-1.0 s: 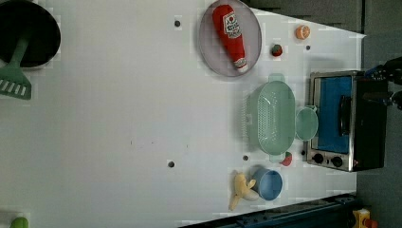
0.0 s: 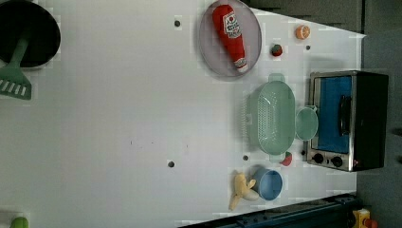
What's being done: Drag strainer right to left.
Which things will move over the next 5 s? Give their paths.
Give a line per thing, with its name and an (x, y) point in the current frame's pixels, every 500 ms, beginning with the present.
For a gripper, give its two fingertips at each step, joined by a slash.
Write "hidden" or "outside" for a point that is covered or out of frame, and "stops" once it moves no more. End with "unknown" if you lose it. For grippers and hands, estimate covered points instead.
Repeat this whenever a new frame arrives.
green oval strainer: (271, 118) (271, 118) (271, 118) (271, 118) (270, 117) (264, 117) (252, 119) (237, 122) (222, 126) (204, 122) (181, 124)
black robot gripper: (391, 131)/(398, 161) (326, 119)/(332, 147) (282, 107)/(286, 133) (267, 111)/(269, 136) (258, 111)/(259, 136) (251, 108)/(251, 135) (237, 109)/(236, 137) (221, 110)/(219, 140) (205, 112)/(203, 144) (181, 108)/(182, 140) (157, 107)/(157, 142)

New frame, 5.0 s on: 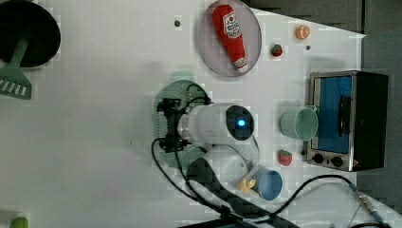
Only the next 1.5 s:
green oval strainer: (182, 124) (171, 127) (164, 129) (165, 129)
black robot gripper: (158, 107)/(158, 141) (146, 112)/(147, 147) (154, 118)/(159, 153) (188, 127)/(201, 161)

